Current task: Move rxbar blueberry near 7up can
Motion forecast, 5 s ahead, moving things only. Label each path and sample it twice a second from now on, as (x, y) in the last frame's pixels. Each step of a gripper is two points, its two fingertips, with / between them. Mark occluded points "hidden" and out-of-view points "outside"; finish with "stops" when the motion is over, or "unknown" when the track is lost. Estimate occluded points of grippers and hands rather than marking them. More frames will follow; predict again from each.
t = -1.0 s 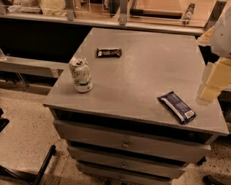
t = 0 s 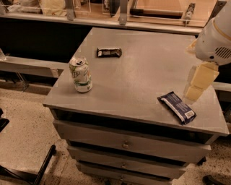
blue rxbar blueberry bar: (177, 108) (177, 108) (177, 108) (177, 107) (177, 104) (177, 103) (177, 103) (173, 95) (166, 81) (144, 76) (122, 77)
robot gripper: (188, 102)/(187, 51) (182, 106)/(188, 62) (177, 110)/(188, 74) (174, 113)/(187, 86) (176, 111)/(183, 99) (177, 110)/(182, 101) (178, 111)/(182, 103) (175, 103)/(179, 96) (167, 89)/(172, 81) (146, 84)/(150, 77) (123, 85)/(127, 78)

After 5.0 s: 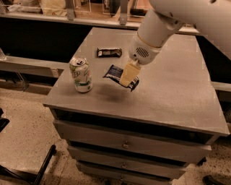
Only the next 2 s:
blue rxbar blueberry bar: (122, 77) (116, 82) (111, 87) (107, 91) (107, 91)
robot gripper: (123, 85)/(127, 78) (116, 91)/(123, 76) (109, 96)/(119, 74) (113, 96)/(123, 68) (137, 85)/(143, 53)

